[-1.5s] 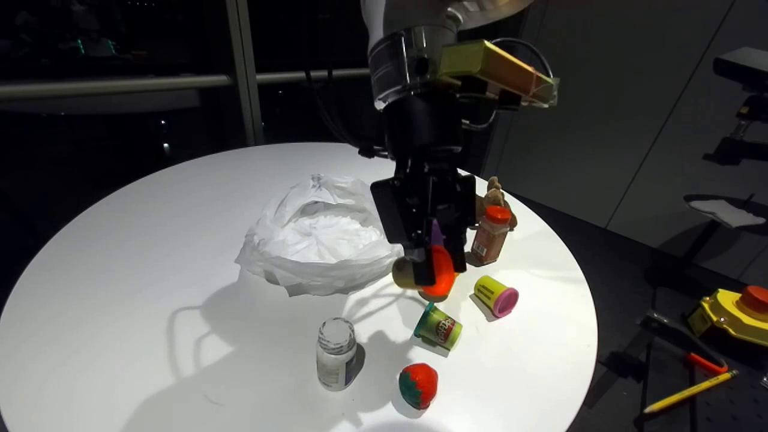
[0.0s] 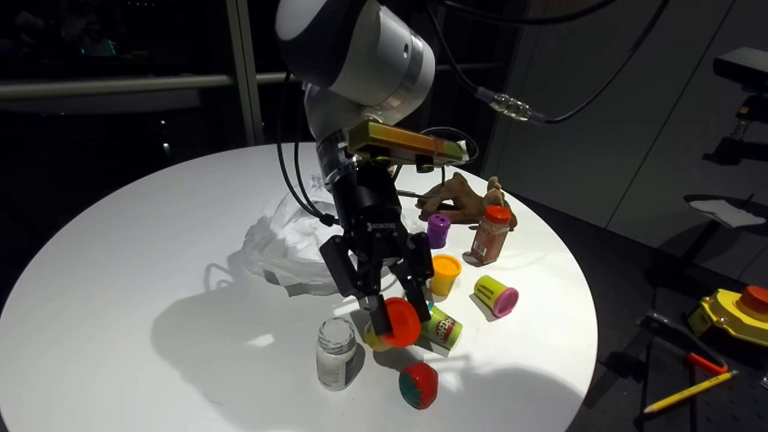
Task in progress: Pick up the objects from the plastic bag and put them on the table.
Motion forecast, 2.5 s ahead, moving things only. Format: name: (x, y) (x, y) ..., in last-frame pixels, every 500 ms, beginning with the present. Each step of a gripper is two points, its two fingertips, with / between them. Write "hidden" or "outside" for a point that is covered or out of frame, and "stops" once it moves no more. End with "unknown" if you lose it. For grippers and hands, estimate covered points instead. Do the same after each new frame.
gripper: (424, 323)/(391, 333) (432, 324)/(403, 339) (427, 330)/(399, 346) (422, 329)/(394, 348) (417, 302)/(371, 330) (395, 243)/(346, 263)

